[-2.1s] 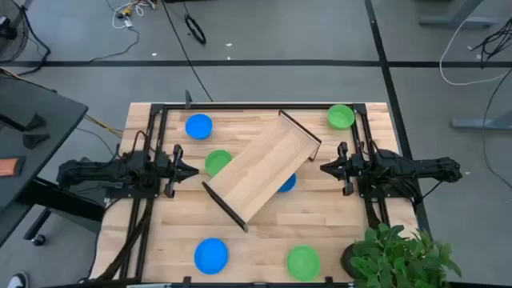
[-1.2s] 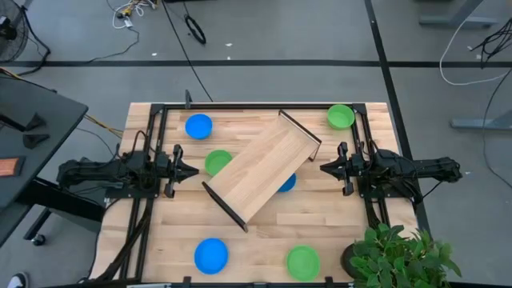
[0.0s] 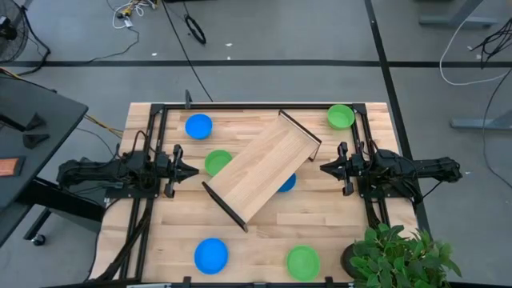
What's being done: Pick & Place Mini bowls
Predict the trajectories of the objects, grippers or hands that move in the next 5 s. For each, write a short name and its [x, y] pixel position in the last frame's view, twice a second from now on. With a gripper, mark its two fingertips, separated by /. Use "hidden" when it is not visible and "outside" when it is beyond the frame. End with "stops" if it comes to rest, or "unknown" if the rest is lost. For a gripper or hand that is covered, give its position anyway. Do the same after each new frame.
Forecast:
robot's right gripper: [321, 168]/[320, 166] [321, 168]/[320, 166] [321, 168]/[320, 167] [321, 168]/[321, 166] [325, 162]/[325, 160] [344, 148]/[343, 146] [375, 134]/[375, 134] [432, 101]/[432, 101] [468, 63]/[468, 63] [493, 33]/[493, 33] [474, 23]/[474, 23]

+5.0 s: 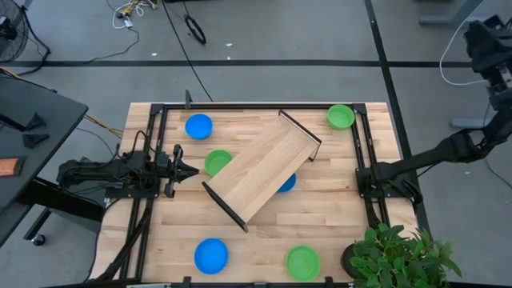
robot's right gripper: [474, 23]/[474, 23] [440, 33]/[440, 33] [401, 41]/[401, 41] [395, 35]/[395, 35] [388, 33]/[388, 33] [391, 26]/[391, 26] [392, 23]/[392, 23] [387, 23]/[387, 23] [368, 34]/[368, 34] [359, 47]/[359, 47] [359, 47]/[359, 47]

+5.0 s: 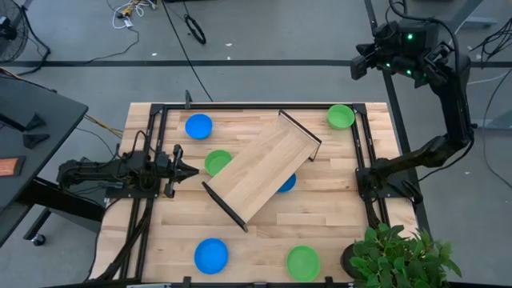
robot's right gripper: [359, 47]/[359, 47] [359, 47]/[359, 47] [358, 47]/[358, 47] [358, 47]/[358, 47] [358, 45]/[358, 45] [358, 45]/[358, 45] [358, 45]/[358, 45] [345, 62]/[345, 62] [323, 90]/[323, 90] [301, 132]/[301, 132] [310, 126]/[310, 126]

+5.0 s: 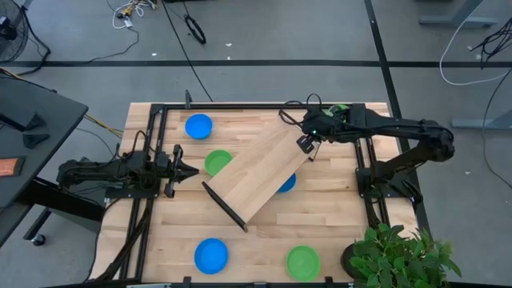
robot's right gripper: [310, 126]/[310, 126] [326, 117]/[326, 117] [333, 119]/[333, 119] [330, 120]/[330, 120] [331, 116]/[331, 116] [338, 117]/[338, 117] [344, 115]/[344, 115] [340, 114]/[340, 114] [340, 120]/[340, 120] stops

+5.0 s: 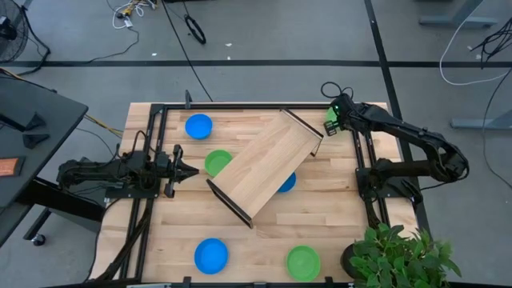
robot's right gripper: [342, 119]/[342, 119] [339, 121]/[339, 121] [337, 123]/[337, 123] [335, 123]/[336, 123] [331, 124]/[336, 120] [330, 128]/[336, 122] [330, 129]/[336, 122] [331, 129]/[337, 123] [333, 128]/[336, 125] stops

